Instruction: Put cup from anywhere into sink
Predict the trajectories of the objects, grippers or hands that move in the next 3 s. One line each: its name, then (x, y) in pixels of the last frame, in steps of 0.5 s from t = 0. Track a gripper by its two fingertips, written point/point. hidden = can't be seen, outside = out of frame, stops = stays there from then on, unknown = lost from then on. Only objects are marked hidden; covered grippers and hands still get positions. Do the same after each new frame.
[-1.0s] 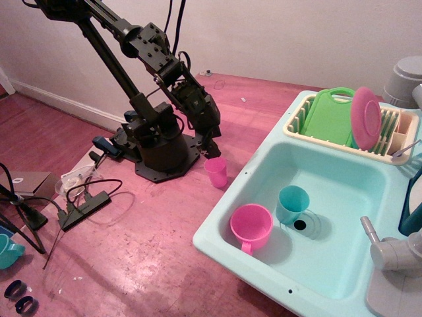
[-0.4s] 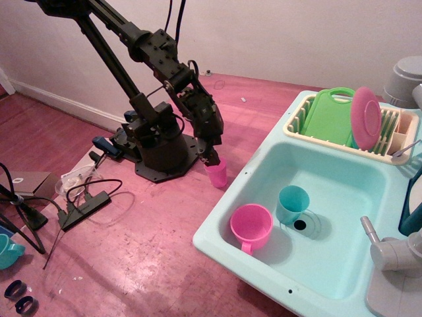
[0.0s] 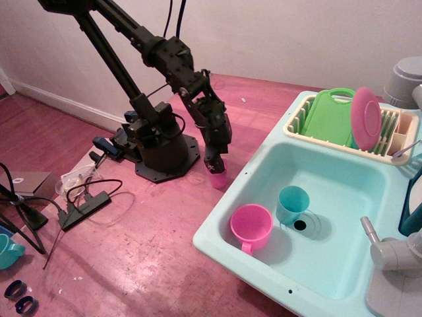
small pink plastic tumbler: (216, 173) (220, 176) (225, 178) (242, 161) (268, 130) (312, 132) (321, 146)
black robot gripper: (212, 173)/(222, 171) (217, 172)/(227, 170) (221, 170)/(231, 169) (242, 153)/(252, 153) (276, 122)/(286, 123) (326, 123)/(335, 123) (338, 138)/(347, 139)

